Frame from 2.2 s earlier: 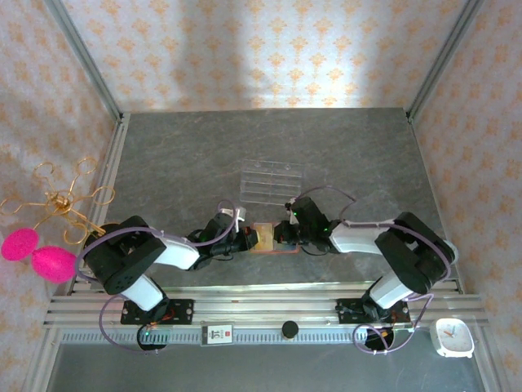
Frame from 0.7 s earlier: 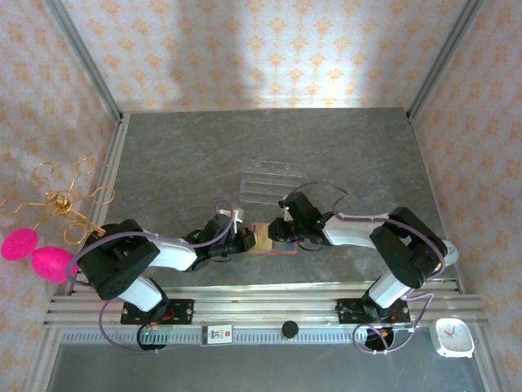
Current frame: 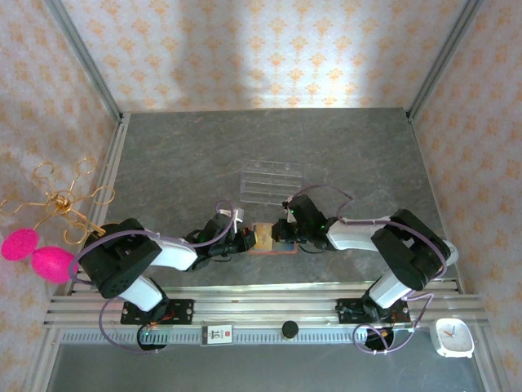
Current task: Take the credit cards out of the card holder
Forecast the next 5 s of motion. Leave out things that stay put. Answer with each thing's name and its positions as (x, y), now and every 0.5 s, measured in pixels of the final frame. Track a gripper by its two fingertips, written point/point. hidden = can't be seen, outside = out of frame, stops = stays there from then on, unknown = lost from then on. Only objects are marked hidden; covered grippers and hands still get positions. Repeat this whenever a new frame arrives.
gold credit card: (263, 237) (262, 238) (262, 239) (262, 240) (267, 240) (267, 240) (266, 240) (275, 240) (285, 241) (274, 230) (264, 219)
robot's left gripper: (256, 237)/(256, 237) (255, 238)/(255, 238) (253, 236)/(255, 235) (258, 237)/(258, 237) (260, 238)/(260, 238) (260, 238)/(260, 238) (260, 238)/(260, 238) (259, 238)/(259, 238) (258, 239)/(258, 239) (249, 230)/(254, 229) (244, 220)/(248, 221)
robot's right gripper: (272, 234)/(272, 234) (279, 236)/(279, 236) (270, 236)/(270, 236) (271, 236)/(271, 236) (279, 236)/(279, 236) (277, 238)/(282, 238) (274, 237)/(276, 237) (284, 237)/(284, 237) (294, 237)/(294, 237) (287, 220)/(287, 220) (273, 212)/(273, 212)

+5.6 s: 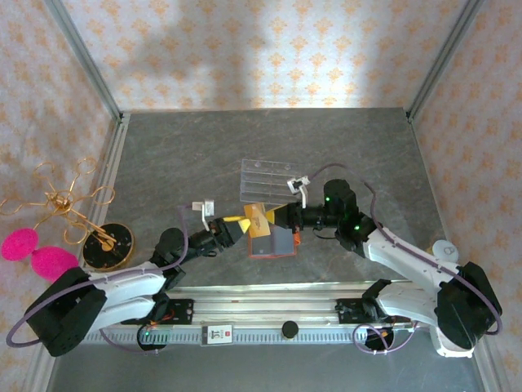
gold credit card: (257, 220) (255, 221) (254, 222) (252, 221) (251, 223) (251, 225) (250, 225) (248, 222) (248, 204) (256, 164) (258, 150)
robot's left gripper: (247, 219)/(249, 221) (251, 220)/(251, 221) (251, 221)/(251, 221) (248, 221)/(248, 221) (248, 223)/(248, 223) (247, 224)/(247, 224) (245, 223)/(245, 223) (245, 223)/(245, 223) (242, 216)/(243, 224) (224, 212)/(234, 216) (219, 215)/(234, 215)
robot's right gripper: (267, 215)/(267, 215) (265, 216)/(265, 216) (269, 214)/(271, 213) (278, 211)/(285, 207) (270, 227)/(272, 221) (266, 223)/(268, 218) (264, 226)/(265, 220) (257, 224)/(258, 218) (250, 199)/(250, 199) (256, 160)/(256, 160) (258, 143)/(258, 142)

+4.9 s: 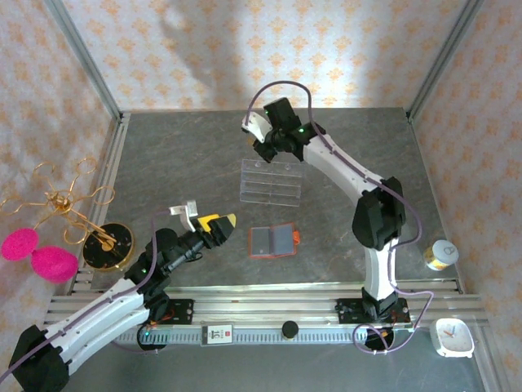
gold credit card: (258, 149) (257, 155) (257, 151) (260, 155) (259, 160) stops
robot's left gripper: (219, 215)/(233, 216) (218, 214)/(235, 213) (218, 215)/(235, 213) (218, 214)/(234, 212) (217, 214)/(234, 212) (219, 214)/(235, 212) (218, 212)/(233, 210) (217, 216)/(230, 214) (222, 223)/(233, 220) (223, 225)/(233, 222) (234, 233)/(239, 233)
robot's right gripper: (257, 144)/(257, 144) (257, 152)/(257, 152) (257, 147)/(257, 147) (260, 151)/(260, 151) (259, 158)/(259, 158) (254, 159)/(258, 151) (253, 150)/(268, 137) (279, 177)/(296, 173) (259, 234)/(274, 226) (255, 244)/(268, 234) (259, 240)/(259, 240)

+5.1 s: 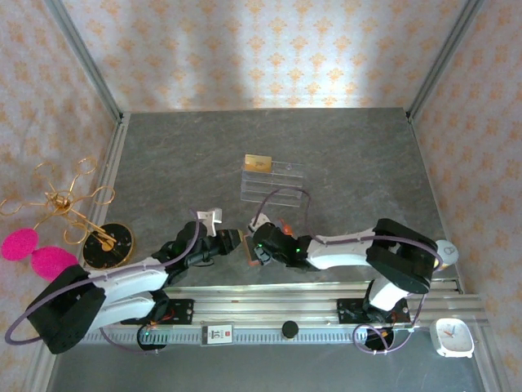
black credit card: (256, 247) (256, 251) (256, 251) (256, 251) (256, 251) (258, 250) (257, 250) (257, 249) (262, 247) (267, 245) (268, 245)
robot's left gripper: (239, 234)/(242, 233) (252, 236)/(252, 236) (269, 238)/(269, 238) (278, 238)/(279, 238) (257, 239)/(258, 239) (254, 244)/(254, 244) (268, 227)/(268, 227) (277, 218)/(278, 218) (243, 235)/(247, 235) (250, 245)/(254, 245) (262, 240)/(262, 240)
robot's right gripper: (259, 240)/(259, 240) (258, 241)/(261, 239) (274, 231)/(288, 227) (283, 233)/(288, 231) (280, 237)/(280, 237) (287, 238)/(289, 238) (273, 222)/(276, 221) (281, 214)/(283, 214) (266, 233)/(267, 233) (281, 235)/(282, 235) (284, 237)/(284, 237)

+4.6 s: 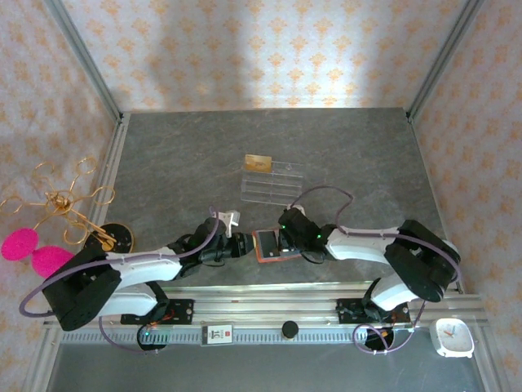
robot's left gripper: (251, 241)/(255, 241) (261, 243)/(261, 243) stops
robot's right gripper: (283, 236)/(284, 236) (284, 237)/(284, 237) (276, 231)/(282, 230) (274, 238)/(279, 237) (273, 239)/(276, 239) (276, 238)/(276, 238) (275, 237)/(281, 237) (271, 244)/(275, 244) (275, 242)/(280, 242) (277, 242)/(277, 242) (284, 244)/(284, 244)

